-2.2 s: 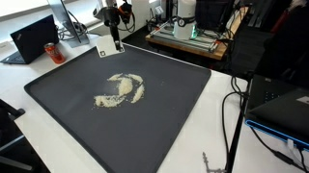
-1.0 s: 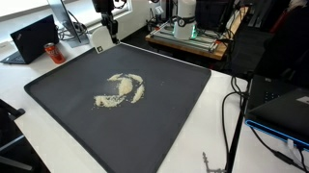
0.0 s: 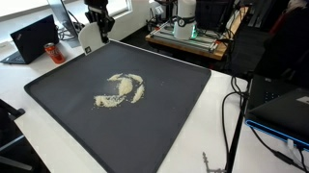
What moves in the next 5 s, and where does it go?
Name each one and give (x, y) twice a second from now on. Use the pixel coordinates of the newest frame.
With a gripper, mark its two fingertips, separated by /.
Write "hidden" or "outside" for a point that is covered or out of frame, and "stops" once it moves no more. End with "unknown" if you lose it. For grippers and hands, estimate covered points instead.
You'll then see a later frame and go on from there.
white plastic scraper: (93, 39) (86, 45) (80, 50) (80, 57) (80, 73) (80, 87) (82, 96) (86, 99) (89, 102) (92, 103) (97, 102)
gripper: (103, 42)/(104, 42) (94, 48)/(95, 49) (86, 53)/(87, 53) (86, 58)/(87, 58) (79, 75)/(80, 75) (82, 91)/(83, 90) (82, 96)/(83, 96) (87, 98)/(88, 98) (87, 100)/(88, 100) (90, 102)/(91, 101) (95, 100)/(96, 100)

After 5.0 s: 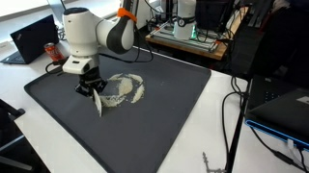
white plastic scraper: (97, 102) (108, 95) (117, 88) (122, 84) (119, 78) (116, 72) (126, 70) (131, 73) (131, 70) (132, 66) (127, 60)
gripper: (95, 100)/(96, 100) (105, 95)/(105, 94) (112, 89)/(113, 89) (115, 85)/(116, 85) (113, 82)/(113, 82) (109, 75)/(109, 75) (119, 72)/(120, 72) (126, 74)/(127, 74) (131, 73)/(132, 73) (136, 70)/(137, 70) (134, 66)/(135, 66)

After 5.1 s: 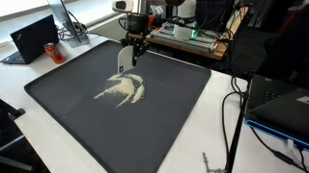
white plastic scraper: (126, 60) (125, 59) (121, 56) (112, 47) (105, 42) (104, 41) (105, 43) (109, 51) (107, 54) (99, 57) (91, 60)
gripper: (133, 65)/(134, 65) (134, 65)/(135, 66) (130, 60)/(131, 60) (121, 52)/(121, 52) (113, 46)/(112, 46) (109, 42)/(109, 42) (115, 47)/(115, 47) (119, 54)/(119, 54) (117, 57)/(116, 57) (109, 60)/(109, 60) (101, 62)/(101, 62)

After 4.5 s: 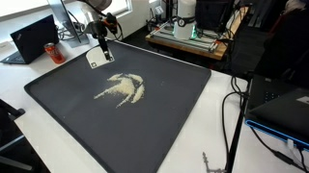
white plastic scraper: (99, 57) (91, 60) (86, 63) (84, 64) (87, 65) (89, 59) (92, 48) (98, 39) (104, 34) (108, 31) (111, 39)
gripper: (110, 60)/(110, 60) (102, 62)/(102, 62) (94, 64)/(94, 64) (95, 65)/(96, 64) (97, 65)/(97, 64) (96, 59)/(97, 59) (101, 49)/(102, 49) (107, 42)/(108, 42) (115, 35)/(116, 35) (118, 35)/(119, 35) (119, 42)/(119, 42)

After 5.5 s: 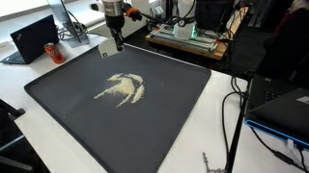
white plastic scraper: (111, 48) (112, 53) (113, 58) (110, 63) (110, 68) (112, 73) (118, 78) (120, 77) (118, 73) (119, 62) (129, 57)
gripper: (118, 50)/(119, 50) (117, 52)/(118, 52) (120, 60)/(120, 60) (119, 65)/(119, 65) (116, 69)/(117, 69) (117, 72)/(118, 73) (123, 77)/(124, 78) (128, 80)/(129, 80) (125, 74)/(125, 75) (125, 63)/(125, 63) (134, 57)/(134, 58)

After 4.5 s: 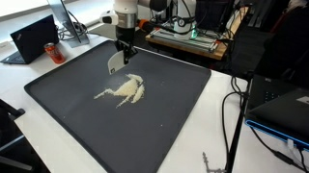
white plastic scraper: (118, 62) (128, 57) (134, 59) (138, 65) (143, 73) (153, 77) (159, 74) (151, 62) (140, 45) (131, 39) (131, 39)
gripper: (125, 63)/(125, 64) (133, 57)/(134, 58) (137, 57)/(138, 57) (137, 65)/(138, 65) (138, 72)/(139, 72) (153, 78)/(154, 78) (159, 78)/(160, 78) (155, 68)/(155, 68) (146, 53)/(147, 53) (138, 47)/(139, 47) (138, 47)/(139, 48)

